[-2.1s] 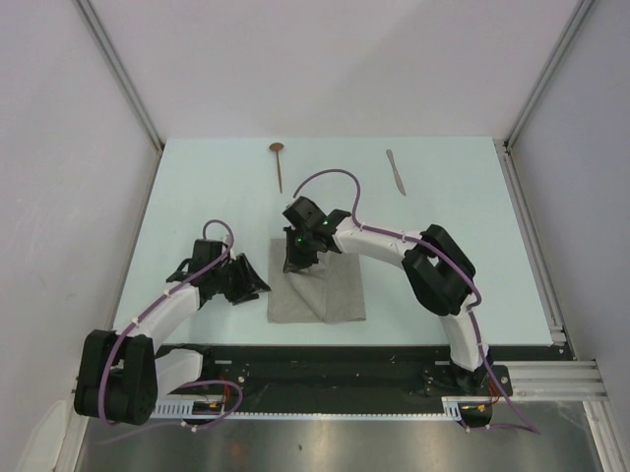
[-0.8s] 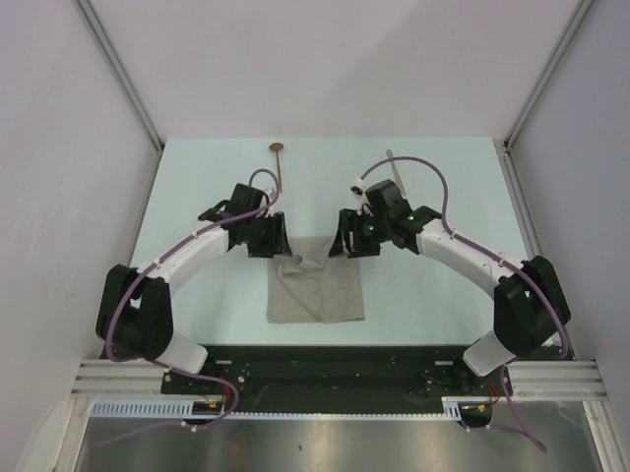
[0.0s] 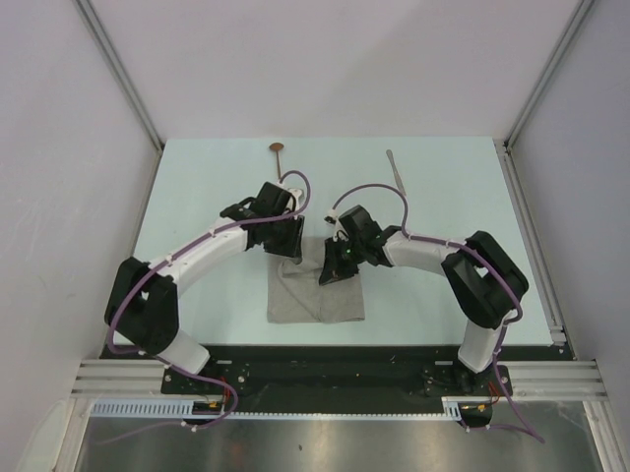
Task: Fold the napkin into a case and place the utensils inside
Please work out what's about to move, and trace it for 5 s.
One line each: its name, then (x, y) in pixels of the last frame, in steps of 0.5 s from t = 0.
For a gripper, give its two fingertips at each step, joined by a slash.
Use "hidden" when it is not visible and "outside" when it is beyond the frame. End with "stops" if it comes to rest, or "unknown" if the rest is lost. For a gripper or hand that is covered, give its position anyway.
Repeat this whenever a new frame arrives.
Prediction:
robot's left gripper: (289, 253)/(300, 255) (301, 262)/(309, 262) (287, 247)/(287, 247) (279, 244)/(279, 244) (274, 242)/(278, 242) (254, 239)/(268, 237) (245, 249)/(260, 247) (250, 254)/(264, 252) (275, 298)/(282, 298) (277, 271)/(287, 268) (275, 256)/(281, 254)
robot's right gripper: (321, 282)/(322, 282) (322, 276)/(322, 276) (321, 275)/(321, 275) (317, 269)/(317, 269) (323, 277)/(323, 277) (327, 283)/(327, 283) (308, 292)/(308, 292) (298, 291)/(298, 291) (345, 314)/(345, 314) (353, 297)/(353, 297) (346, 245)/(347, 245)

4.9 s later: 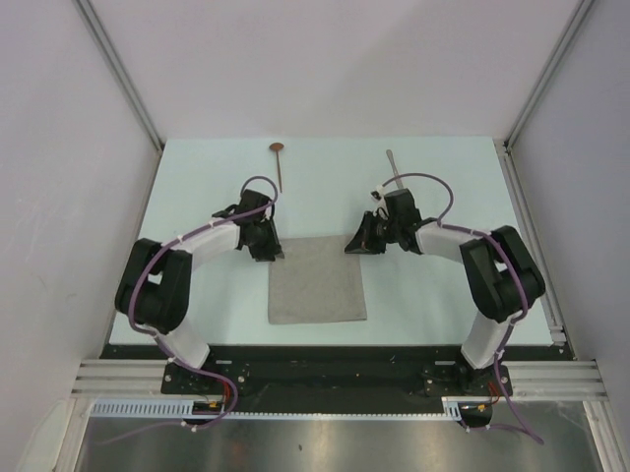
robot's left gripper: (276, 258)/(283, 256) (269, 251)/(275, 248) (287, 242)/(292, 240) (270, 246)/(280, 242) (280, 253)/(291, 250) (338, 262)/(342, 261) (360, 249)/(360, 249) (360, 246)/(360, 246) (362, 242)/(362, 242) (363, 234)/(363, 234) (357, 244)/(357, 244)
robot's right gripper: (346, 250)/(346, 250) (354, 242)/(354, 242) (350, 236)/(350, 236) (359, 238)/(363, 239) (354, 288)/(367, 290) (356, 304)/(363, 305) (359, 313)/(365, 315) (362, 318)/(362, 318) (358, 321)/(360, 322) (370, 278)/(376, 281) (354, 261)/(354, 261)

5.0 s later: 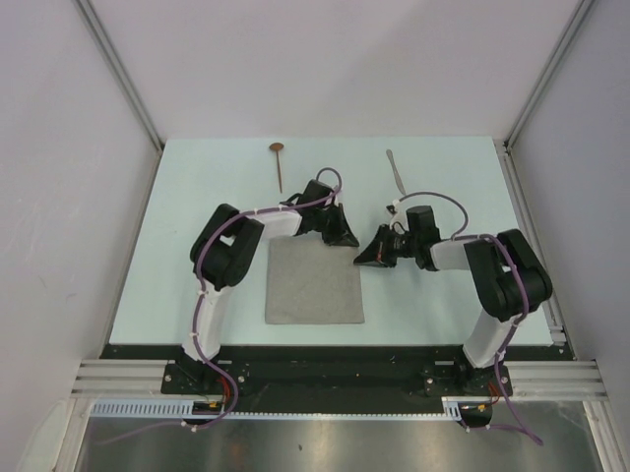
grey cloth napkin: (314, 280) (314, 280) (314, 280) (314, 280) (314, 280) (314, 280) (314, 280) (328, 270) (356, 242) stops
robot's left gripper: (357, 244)/(357, 244) (357, 244)/(357, 244) (357, 244)/(357, 244) (357, 244)/(357, 244) (353, 240)/(355, 239) (312, 222)/(331, 216) (286, 250)/(307, 246) (280, 253)/(301, 250) (283, 256)/(304, 252) (304, 260)/(321, 254) (308, 263)/(314, 261)
robot's right gripper: (354, 261)/(354, 261) (355, 271)/(355, 271) (355, 269)/(355, 269) (355, 297)/(355, 297) (355, 314)/(355, 314) (363, 305)/(369, 307) (356, 314)/(360, 315) (383, 282)/(383, 282) (391, 204)/(399, 207) (360, 214)/(371, 217) (326, 224)/(329, 225)

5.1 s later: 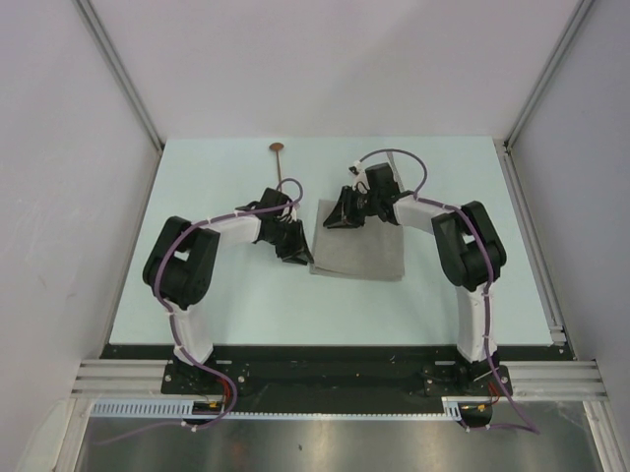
robot's left gripper: (308, 263)/(313, 261) (310, 264)/(310, 264) (305, 265)/(315, 262) (305, 267)/(312, 265) (303, 241)/(316, 237) (331, 223)/(336, 221) (317, 237)/(329, 235) (307, 262)/(317, 262) (311, 268)/(318, 267) (310, 268)/(317, 268) (304, 270)/(313, 269)
robot's right gripper: (324, 225)/(327, 226) (315, 238)/(315, 238) (315, 235)/(315, 236) (320, 213)/(321, 213) (359, 193)/(364, 196) (388, 210)/(389, 210) (396, 213)/(408, 219) (396, 257)/(405, 262) (403, 273)/(406, 275) (398, 274)/(401, 277) (396, 274)/(396, 274)

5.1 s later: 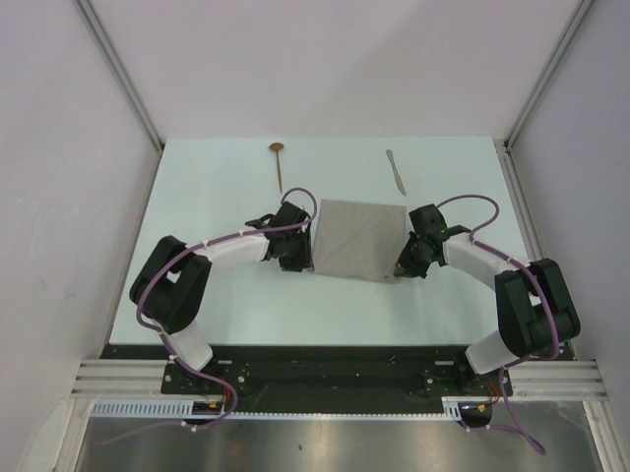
robot's right gripper: (396, 273)/(396, 273) (395, 274)/(403, 279) (395, 273)/(399, 276) (400, 274)/(400, 274) (394, 263)/(394, 263) (391, 269)/(393, 270) (389, 267)/(393, 269) (387, 270)/(395, 276) (387, 268)/(393, 272) (384, 262)/(384, 262) (347, 222)/(347, 222)

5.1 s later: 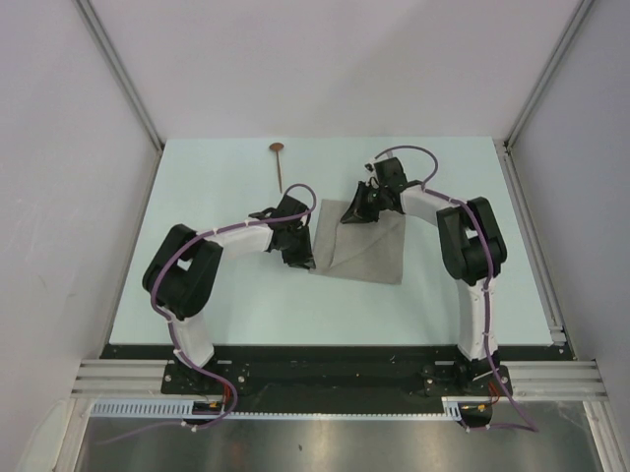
robot's left gripper: (310, 267)/(314, 266) (310, 267)/(313, 266) (307, 269)/(312, 268) (305, 269)/(311, 267) (303, 268)/(308, 267) (304, 273)/(308, 272) (304, 273)/(308, 272) (305, 273)/(308, 272) (314, 248)/(316, 248) (312, 267)/(313, 267) (313, 270)/(313, 270)
robot's right gripper: (344, 221)/(344, 221) (334, 207)/(334, 207) (331, 206)/(331, 206) (330, 206)/(330, 206) (330, 205)/(330, 205) (327, 206)/(327, 206) (325, 207)/(325, 207) (326, 208)/(326, 208) (326, 206)/(326, 207) (324, 206)/(327, 207) (333, 192)/(344, 200)

